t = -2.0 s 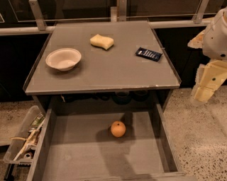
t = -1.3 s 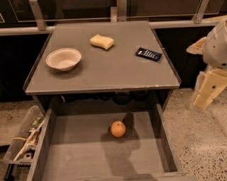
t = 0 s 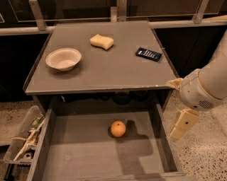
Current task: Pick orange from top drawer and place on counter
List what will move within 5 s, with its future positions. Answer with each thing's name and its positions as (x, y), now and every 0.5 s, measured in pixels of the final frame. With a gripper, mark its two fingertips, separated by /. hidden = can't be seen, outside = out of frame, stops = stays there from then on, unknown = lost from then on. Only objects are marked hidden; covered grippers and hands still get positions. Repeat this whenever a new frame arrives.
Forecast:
robot gripper: (166, 83)/(171, 140) (158, 87)/(158, 142) (150, 90)/(147, 141) (146, 93)/(141, 141) (143, 95)/(138, 141) (139, 100)/(133, 143) (134, 104)/(129, 144) (131, 107)/(125, 147) (128, 108)/(121, 148) (124, 110)/(117, 146) (122, 115)/(116, 139)

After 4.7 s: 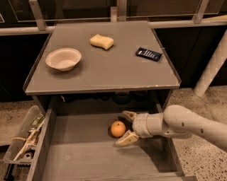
orange: (118, 129) (118, 128) (118, 127) (120, 129) (124, 132) (123, 122) (121, 106) (118, 92) (117, 86) (114, 71) (110, 60)
robot gripper: (123, 112)/(116, 144) (121, 117)/(116, 137) (120, 118)/(116, 135) (122, 119)/(117, 137) (126, 122)/(122, 140) (124, 112)/(121, 132) (121, 95)/(119, 117) (118, 80)/(117, 102) (117, 75)/(115, 97) (115, 60)/(112, 82) (111, 50)/(109, 69)

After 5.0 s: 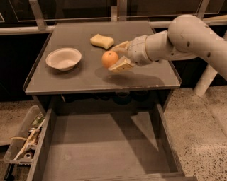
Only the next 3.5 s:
orange: (110, 60) (109, 56) (111, 55) (113, 57) (114, 59) stops
robot gripper: (111, 50)/(109, 69) (110, 46)/(107, 64) (112, 46)/(109, 63) (115, 48)/(111, 64) (116, 50)/(112, 66) stops

